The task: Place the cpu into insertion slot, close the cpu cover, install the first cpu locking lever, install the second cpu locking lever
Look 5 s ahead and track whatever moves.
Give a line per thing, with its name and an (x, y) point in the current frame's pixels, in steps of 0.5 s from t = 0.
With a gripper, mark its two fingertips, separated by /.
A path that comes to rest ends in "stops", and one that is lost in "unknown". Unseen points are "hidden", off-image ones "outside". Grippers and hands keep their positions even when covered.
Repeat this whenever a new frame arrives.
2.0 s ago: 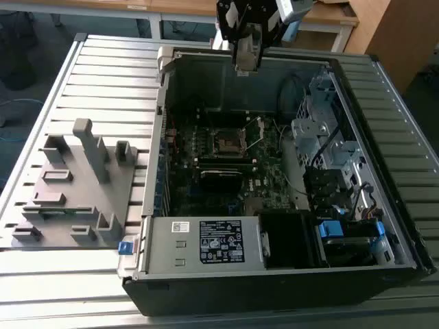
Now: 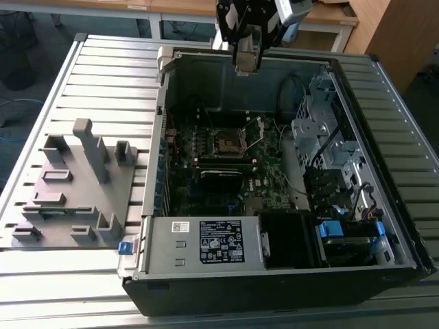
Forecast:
square metallic CPU: (246, 62) (246, 64) (246, 65) (246, 66) (246, 67) (245, 68) (245, 69) (244, 70) stops
black robot gripper: (235, 66)/(258, 67) (234, 67)/(258, 68) (234, 68)/(258, 70) (234, 69)/(257, 71) (234, 71)/(257, 72) (234, 71)/(257, 73) (233, 72)/(256, 74) (233, 73)/(256, 75) stops

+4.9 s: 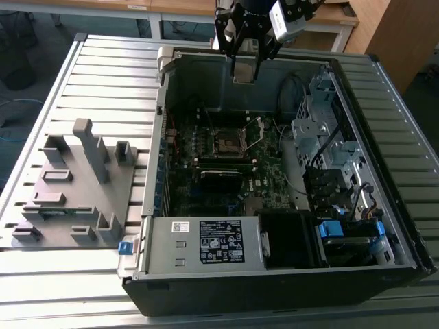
square metallic CPU: (244, 73) (244, 73) (243, 75) (243, 77) (242, 79) (242, 80) (242, 80) (242, 81) (241, 84) (240, 88) (239, 92)
black robot gripper: (232, 76)/(255, 78) (232, 76)/(255, 78) (232, 77)/(255, 80) (232, 80)/(255, 82) (231, 81)/(254, 83) (231, 82)/(254, 84) (231, 82)/(254, 84) (231, 84)/(253, 86) (230, 86)/(253, 88) (229, 90)/(252, 91) (229, 94)/(251, 95)

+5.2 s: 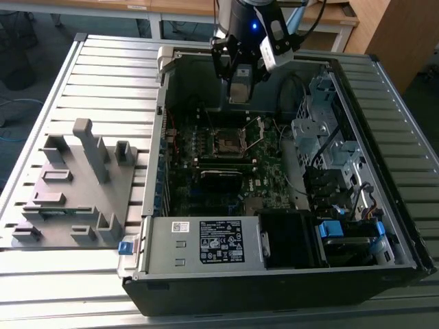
square metallic CPU: (239, 93) (238, 97) (238, 100) (238, 103) (238, 105) (237, 106) stops
black robot gripper: (228, 95)/(250, 97) (228, 98)/(250, 100) (228, 101)/(250, 103) (228, 104)/(249, 106) (228, 106)/(249, 109) (227, 107)/(248, 109) stops

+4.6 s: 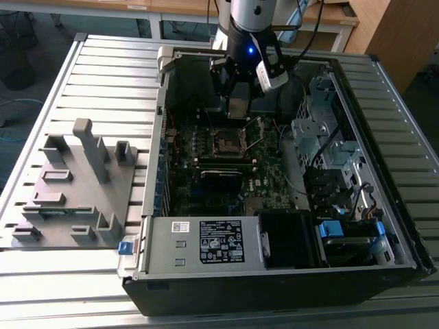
square metallic CPU: (237, 108) (237, 109) (237, 110) (237, 111) (236, 113) (235, 115) (234, 118) (232, 120) (231, 121) (230, 122) (229, 124)
black robot gripper: (227, 110)/(248, 112) (227, 111)/(248, 113) (227, 112)/(248, 114) (227, 112)/(248, 114) (226, 114)/(247, 116) (225, 117)/(246, 118) (223, 119)/(244, 120) (222, 121)/(243, 122) (221, 122)/(241, 124) stops

